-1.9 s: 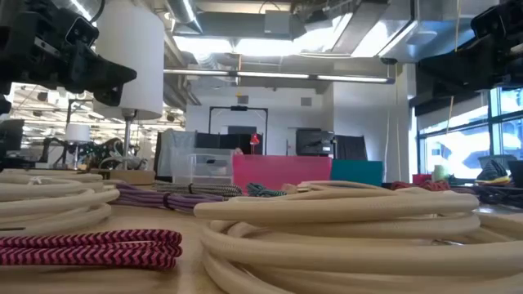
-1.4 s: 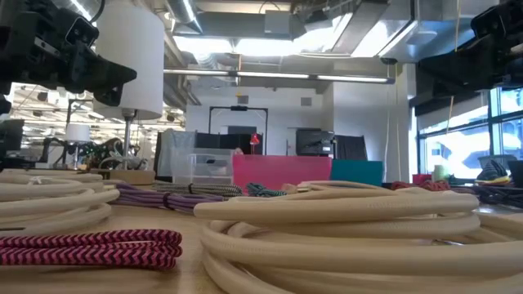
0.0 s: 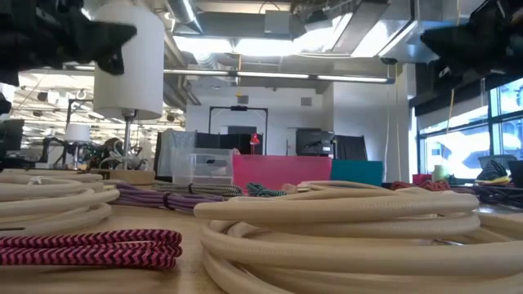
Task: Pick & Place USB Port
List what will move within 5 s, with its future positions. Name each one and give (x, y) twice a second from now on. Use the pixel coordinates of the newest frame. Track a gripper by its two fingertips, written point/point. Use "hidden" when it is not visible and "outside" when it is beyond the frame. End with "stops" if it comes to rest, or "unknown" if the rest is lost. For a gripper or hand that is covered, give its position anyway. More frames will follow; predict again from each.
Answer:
salmon pink cable bundle: (430, 187) (430, 187) (430, 187) (430, 187) (430, 187) (430, 187) (430, 187) (430, 187) (430, 187) (430, 187) (399, 155)
robot's left gripper: (136, 30)/(136, 30) (143, 20)/(143, 20) (147, 36)/(147, 35) (149, 45)/(149, 44) (149, 45)/(149, 45) (149, 45)/(149, 45) (148, 43)/(148, 43) (147, 41)/(147, 41) stops
robot's right gripper: (424, 32)/(421, 35) (387, 41)/(387, 42) (435, 112)/(437, 111) (427, 144)/(429, 144) (423, 170)/(434, 170) (417, 184)/(428, 182) (421, 186)/(430, 184) (425, 190)/(435, 188) (429, 193)/(438, 190) (433, 191)/(434, 191) (434, 168)/(434, 168)

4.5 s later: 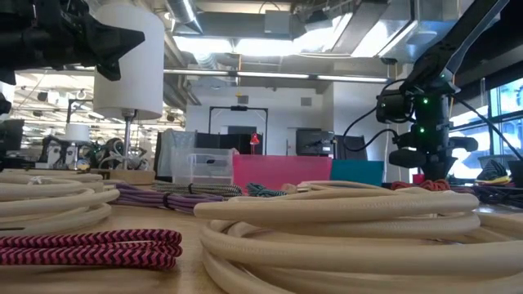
salmon pink cable bundle: (430, 187) (399, 155) (368, 124) (347, 121) (344, 151) hidden hidden hidden hidden hidden hidden
robot's right gripper: (433, 191)/(434, 191) (434, 168)/(434, 168) (374, 115)/(374, 115) (339, 118)/(339, 118) (340, 151)/(340, 151) (334, 165)/(334, 165) (332, 184)/(332, 184) (327, 185)/(332, 185) (324, 157)/(338, 159) (335, 109)/(342, 114) (369, 143)/(369, 144)

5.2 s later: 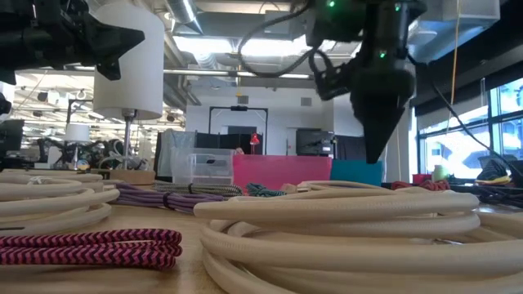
white coiled cable: (346, 194) (346, 194) (350, 194) (372, 170) (326, 77) (293, 92) (283, 126) hidden hidden hidden hidden
robot's right gripper: (369, 164)/(368, 163) (351, 199)/(351, 196) (352, 205)/(352, 204) (366, 166)/(366, 166) (314, 68)/(315, 68) (279, 84)/(279, 84) (270, 122)/(271, 122) (271, 167)/(271, 167) (266, 181)/(266, 181) (264, 180)/(268, 181) (260, 150)/(266, 151)

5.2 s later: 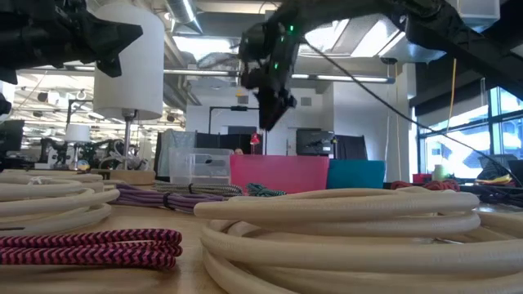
black and white braided cable: (198, 191) (198, 191) (198, 191) (198, 191) (198, 191) (198, 191) (198, 191) (198, 191) (195, 191) (190, 189) (215, 136)
robot's left gripper: (143, 32)/(143, 32) (140, 33)/(140, 33) (133, 48)/(133, 48) (148, 47)/(144, 43) (188, 116)/(180, 119) (182, 172)/(169, 178) (189, 192)/(176, 199) (187, 190)/(174, 196) (170, 192)/(158, 198) (157, 190)/(156, 191) (242, 114)/(242, 114)
robot's right gripper: (263, 129)/(268, 131) (289, 52)/(291, 61) (341, 20)/(342, 25) (396, 108)/(401, 105) (411, 130)/(416, 124) (411, 130)/(415, 124) (409, 130)/(414, 124) (407, 129)/(411, 123) (410, 128)/(414, 122) stops

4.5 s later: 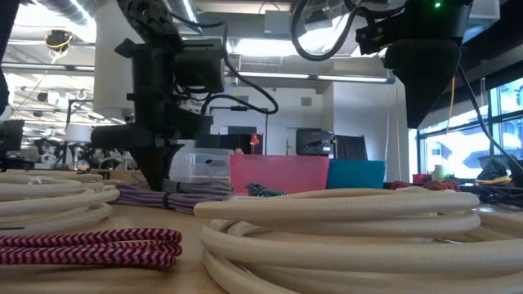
black and white braided cable: (190, 189) (215, 136) (240, 83) (235, 98) (221, 131) (212, 155) (208, 165) (206, 170) (204, 179) stops
robot's left gripper: (157, 190)/(156, 191) (242, 114)/(242, 114) (247, 68)/(247, 68) (219, 101)/(220, 101) (212, 139)/(213, 139) (205, 154)/(206, 154) (210, 165)/(211, 165) (207, 170)/(208, 169) (203, 180)/(205, 180) (201, 179)/(211, 176) (218, 112)/(227, 105)

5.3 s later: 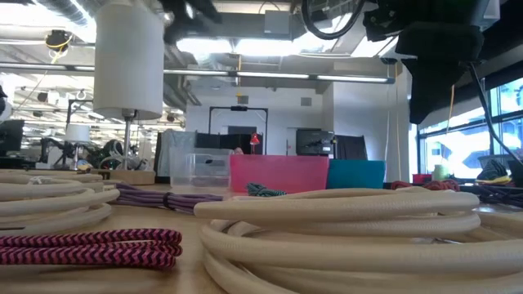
red cable bundle: (426, 189) (426, 189) (426, 189) (434, 190) (422, 170) (404, 147) (376, 134) (349, 121) (347, 146) (347, 162) hidden
robot's left gripper: (216, 36)/(220, 23) (157, 21)/(155, 10) (122, 81)/(117, 76) (127, 82)/(121, 78) (145, 78)/(144, 76) (169, 71)/(173, 68) (190, 61)/(195, 58) (196, 56)/(203, 53) (199, 52)/(205, 48) stops
robot's right gripper: (413, 123)/(416, 118) (410, 135)/(420, 127) (412, 169)/(427, 174) (419, 197)/(435, 201) (421, 199)/(429, 200) (374, 120)/(376, 121) (347, 89)/(349, 90) (340, 127)/(341, 128) (338, 154)/(340, 154) (335, 170)/(337, 171) (335, 185)/(337, 186)

